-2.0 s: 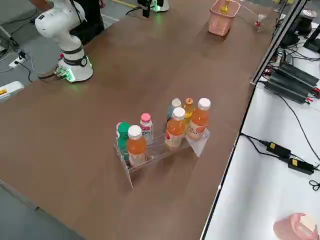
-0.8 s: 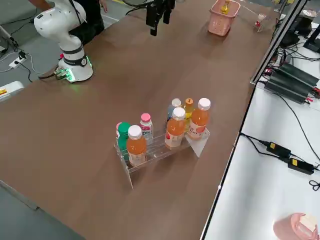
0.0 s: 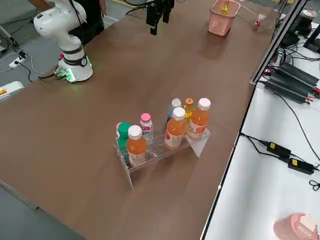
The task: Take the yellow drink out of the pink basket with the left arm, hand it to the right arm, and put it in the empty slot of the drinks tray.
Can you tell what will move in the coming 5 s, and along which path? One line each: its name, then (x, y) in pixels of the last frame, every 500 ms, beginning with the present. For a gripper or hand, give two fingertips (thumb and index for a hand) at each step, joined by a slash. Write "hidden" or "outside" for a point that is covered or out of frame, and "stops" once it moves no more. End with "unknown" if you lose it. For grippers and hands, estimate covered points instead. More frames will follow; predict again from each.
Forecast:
robot's left gripper: outside outside outside outside outside outside (232, 1)/outside (229, 4)/(229, 1) (228, 5)/(228, 2) stops
robot's right gripper: (154, 33)/(165, 22) (153, 31)/(164, 20) (151, 30)/(163, 19) (149, 25)/(161, 14) (151, 28)/(162, 18) (151, 30)/(162, 21) (150, 32)/(162, 22) stops

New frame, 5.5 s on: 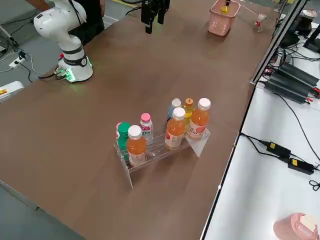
yellow drink bottle: (223, 14) (224, 8) (226, 2) (224, 1) (223, 0) (220, 1) (214, 8) (209, 15) (205, 24) (202, 33) (199, 41)
human hand: (102, 13)/(102, 17) (102, 8)/(103, 13) (102, 4)/(104, 9) outside outside outside outside outside outside outside outside
robot's left gripper: (227, 5)/(227, 3) (228, 2)/(229, 1) outside outside outside outside outside outside (207, 9)/(208, 7) (203, 20)/(203, 18) (203, 28)/(204, 26)

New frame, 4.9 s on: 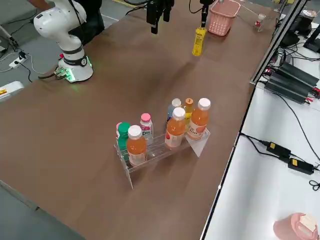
yellow drink bottle: (199, 40) (199, 45) (198, 49) stops
robot's left gripper: (203, 26)/(204, 24) (203, 32)/(203, 30) (202, 36)/(202, 34) (205, 32)/(205, 27) outside outside outside outside outside outside outside
robot's right gripper: (155, 32)/(166, 21) (155, 37)/(166, 25) (154, 38)/(165, 27) (154, 38)/(165, 27) (170, 28)/(177, 17) (189, 19)/(192, 9) (202, 18)/(205, 9) (206, 24)/(210, 16) (201, 31)/(205, 25) (201, 36)/(205, 31) (201, 37)/(204, 33)

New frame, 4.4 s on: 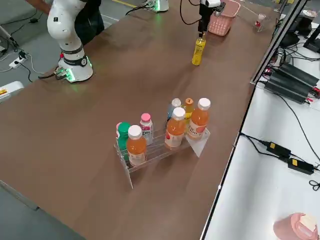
yellow drink bottle: (199, 49) (199, 49) (199, 48) (200, 46) (201, 44) (195, 49) (187, 56) (178, 63) (168, 69) (166, 81) (164, 95)
robot's right gripper: (201, 36)/(205, 30) (201, 37)/(204, 33) (202, 37)/(204, 34) (202, 37)/(204, 35) (205, 33)/(207, 31) (203, 25)/(207, 23) (199, 37)/(204, 35) (176, 46)/(184, 45) (169, 50)/(177, 49) (163, 53)/(171, 51) (157, 67)/(165, 64)

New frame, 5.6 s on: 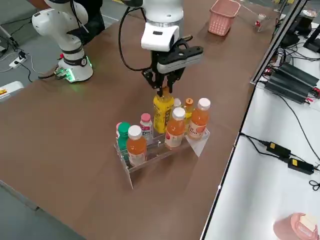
yellow drink bottle: (163, 111) (163, 115) (162, 119) (162, 122) (162, 124) (161, 125) stops
robot's right gripper: (161, 94)/(169, 91) (161, 100)/(170, 97) (162, 105)/(170, 102) (160, 108)/(168, 105) (160, 111)/(168, 108) (161, 114)/(168, 111) (161, 116)/(168, 113) (158, 116)/(172, 111) (151, 98)/(172, 89) (162, 43)/(180, 34) (170, 5)/outside

